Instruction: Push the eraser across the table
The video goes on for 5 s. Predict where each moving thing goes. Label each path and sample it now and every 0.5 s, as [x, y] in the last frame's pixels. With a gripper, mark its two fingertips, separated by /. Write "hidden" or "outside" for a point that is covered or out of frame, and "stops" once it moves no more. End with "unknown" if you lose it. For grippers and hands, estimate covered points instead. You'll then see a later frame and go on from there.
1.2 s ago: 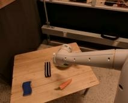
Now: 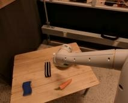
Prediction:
black and white striped eraser: [48, 69] [48, 69] [48, 69] [48, 69] [48, 69] [48, 69] [48, 69] [48, 69] [48, 69] [45, 69] [42, 69]
robot's right gripper: [57, 64]/[52, 64] [57, 64]/[52, 64] [57, 64]/[52, 64] [54, 64]/[48, 64] [56, 64]/[50, 64] [55, 68]/[50, 68] [55, 72]/[50, 72] [55, 71]/[50, 71] [54, 69]/[48, 69] [51, 69]/[46, 68] [47, 68]/[42, 68]

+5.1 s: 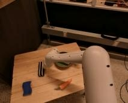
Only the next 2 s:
black and white striped eraser: [41, 69] [39, 69] [36, 70] [32, 71] [27, 73]
robot's right gripper: [47, 68]/[42, 68] [44, 67]/[39, 68] [41, 68]/[36, 68] [38, 68]/[32, 69] [32, 71]/[27, 72]

